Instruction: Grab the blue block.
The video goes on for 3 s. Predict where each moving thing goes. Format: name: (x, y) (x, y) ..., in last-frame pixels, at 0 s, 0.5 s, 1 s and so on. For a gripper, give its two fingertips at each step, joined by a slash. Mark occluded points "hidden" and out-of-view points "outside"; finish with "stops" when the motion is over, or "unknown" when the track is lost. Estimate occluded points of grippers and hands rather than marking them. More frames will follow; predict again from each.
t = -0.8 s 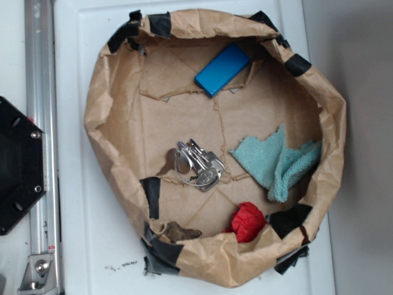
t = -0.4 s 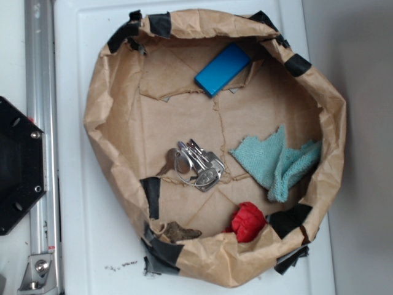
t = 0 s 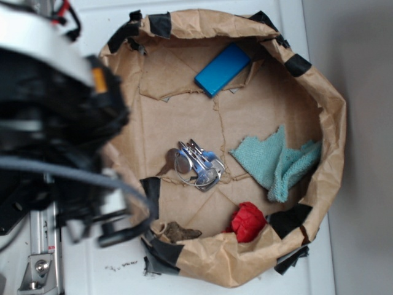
black robot gripper: (114, 215)/(101, 77) (181, 180)/(161, 60) (223, 141)/(195, 35) (231, 122)/(199, 20) (242, 115)/(208, 16) (254, 110)/(224, 17) (260, 117)/(239, 26)

